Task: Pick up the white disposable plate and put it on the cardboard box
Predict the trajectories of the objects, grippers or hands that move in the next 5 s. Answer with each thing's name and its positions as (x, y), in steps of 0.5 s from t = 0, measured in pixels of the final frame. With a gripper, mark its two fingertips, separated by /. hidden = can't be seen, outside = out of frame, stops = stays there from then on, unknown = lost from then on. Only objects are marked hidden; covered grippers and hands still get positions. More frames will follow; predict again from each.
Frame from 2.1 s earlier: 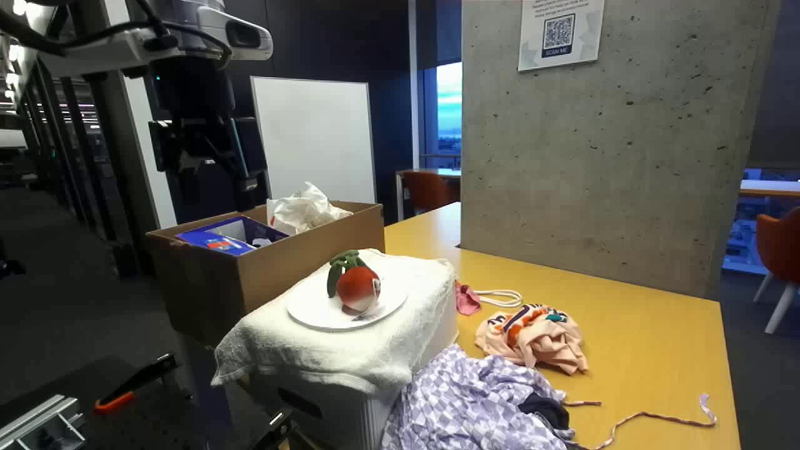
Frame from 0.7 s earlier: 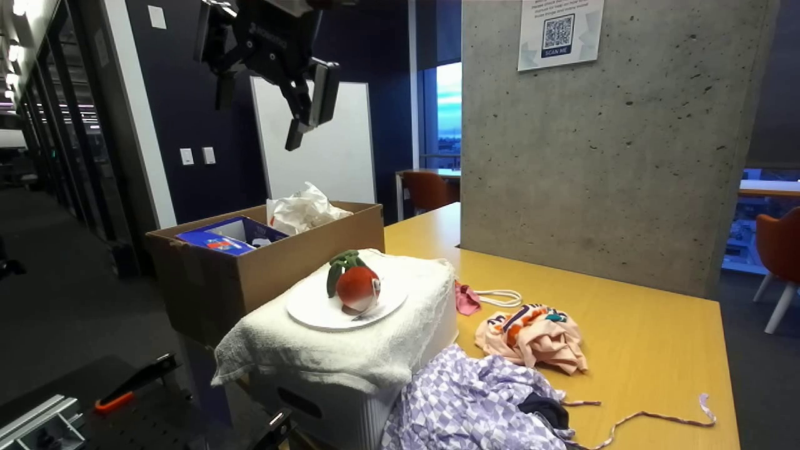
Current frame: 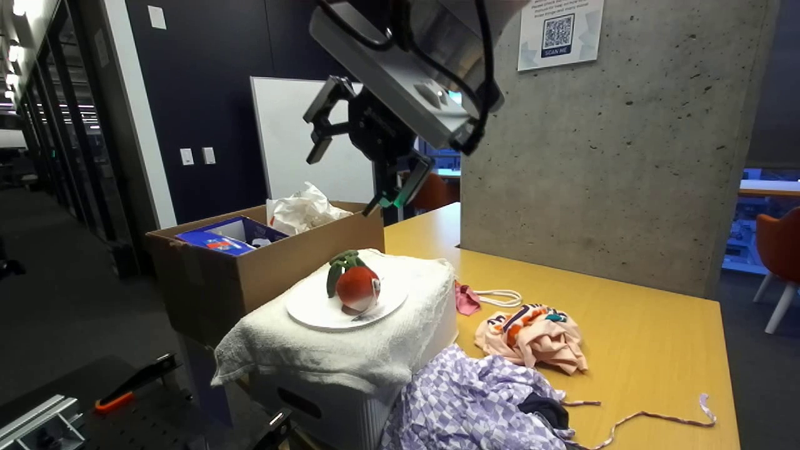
gripper: (363, 214)/(313, 166) (393, 265)/(347, 215) (394, 295)/(354, 245) (404, 305)/(370, 260) (396, 317)/(367, 274) (403, 315)/(376, 274) (404, 315)/(379, 272) (395, 300)/(375, 257) (388, 297)/(370, 254) (388, 306)/(372, 263) (391, 304)/(377, 270)

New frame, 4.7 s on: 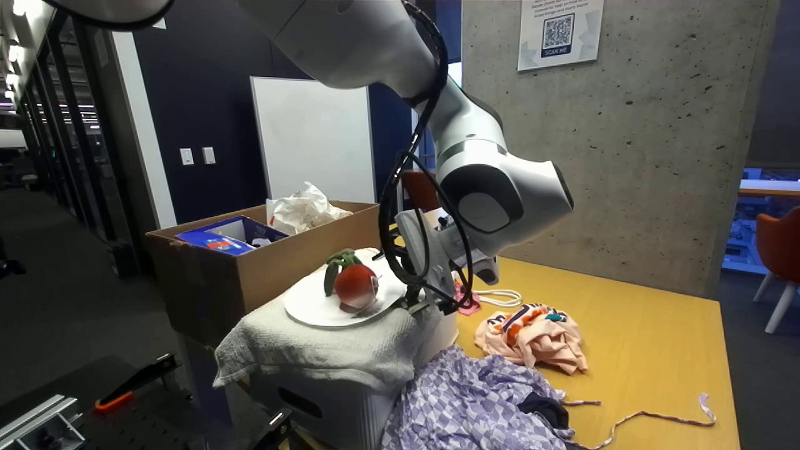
white disposable plate: (345, 291) (345, 290) (339, 284) (343, 282) (348, 280) (348, 275) (351, 271) (358, 267) (358, 259) (358, 252) (358, 246)
red plush fruit with green leaves: (352, 281) (352, 280) (348, 273) (352, 269) (356, 266) (357, 261) (358, 256) (359, 251) (361, 241) (356, 237) (346, 239)
gripper: (391, 306)/(374, 264) (389, 300)/(380, 277) (384, 290)/(384, 289) (384, 292)/(384, 291) (394, 281)/(393, 280) (397, 276)/(397, 275) (394, 269)/(393, 268) (397, 263)/(397, 262) (401, 248)/(401, 248) (397, 242)/(397, 242) (399, 226)/(399, 225)

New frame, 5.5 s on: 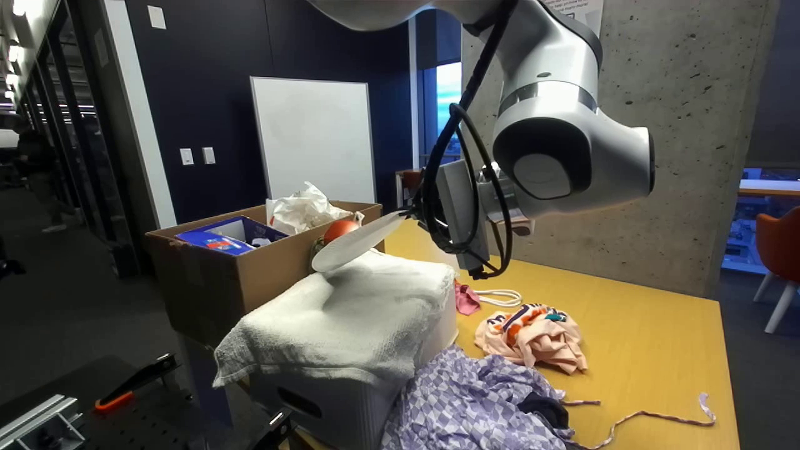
white disposable plate: (358, 241) (356, 236) (358, 229) (362, 215) (362, 200) (333, 171) (286, 158) (255, 186) (247, 218) (244, 229) (247, 229)
red plush fruit with green leaves: (338, 241) (332, 245) (326, 250) (318, 265) (310, 279) stops
gripper: (400, 216)/(399, 215) (396, 207)/(395, 206) (400, 199)/(400, 198) (414, 207)/(413, 207) (411, 177)/(410, 176) (377, 145)/(376, 144) (326, 137)/(326, 137) (292, 167)/(292, 167) (291, 200)/(291, 200) (291, 219)/(290, 219) (302, 224)/(292, 214)

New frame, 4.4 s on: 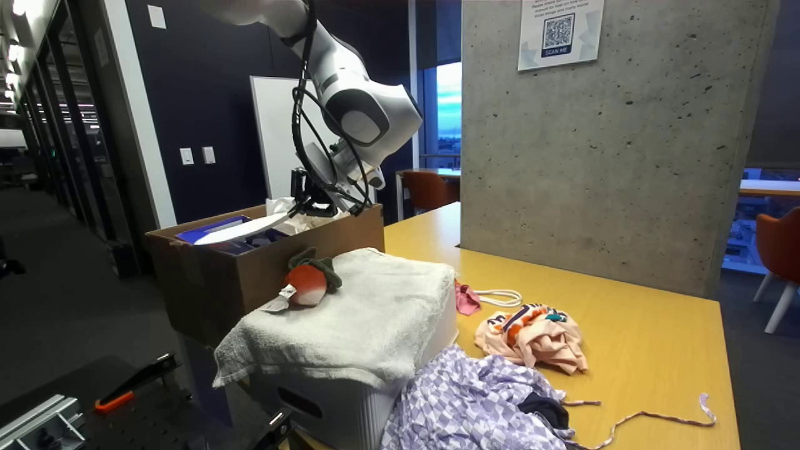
red plush fruit with green leaves: (310, 280) (310, 280) (310, 280) (310, 280) (310, 280) (310, 280) (310, 280) (310, 283) (323, 286) (334, 270) (313, 220)
gripper: (291, 217)/(290, 217) (297, 222)/(291, 216) (326, 220)/(302, 201) (355, 197)/(315, 181) (342, 218)/(294, 207) (336, 250)/(288, 247) (326, 271)/(279, 268) (321, 292)/(289, 291) (323, 294)/(316, 294) (377, 269)/(372, 270) (394, 205)/(389, 206)

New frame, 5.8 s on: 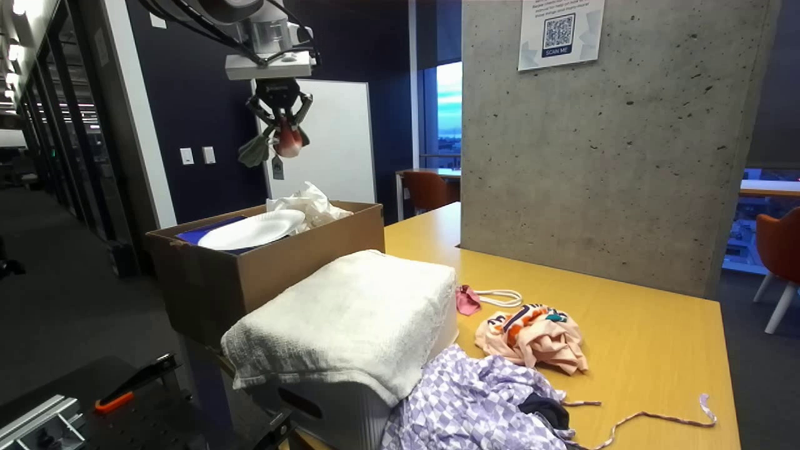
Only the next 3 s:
red plush fruit with green leaves: (280, 141) (268, 170) (256, 198) (248, 217) stops
gripper: (294, 140)/(289, 141) (250, 185)/(245, 185) (252, 218)/(247, 218) (278, 207)/(251, 210) (326, 145)/(285, 152) (358, 148)/(307, 145) (353, 187)/(300, 175)

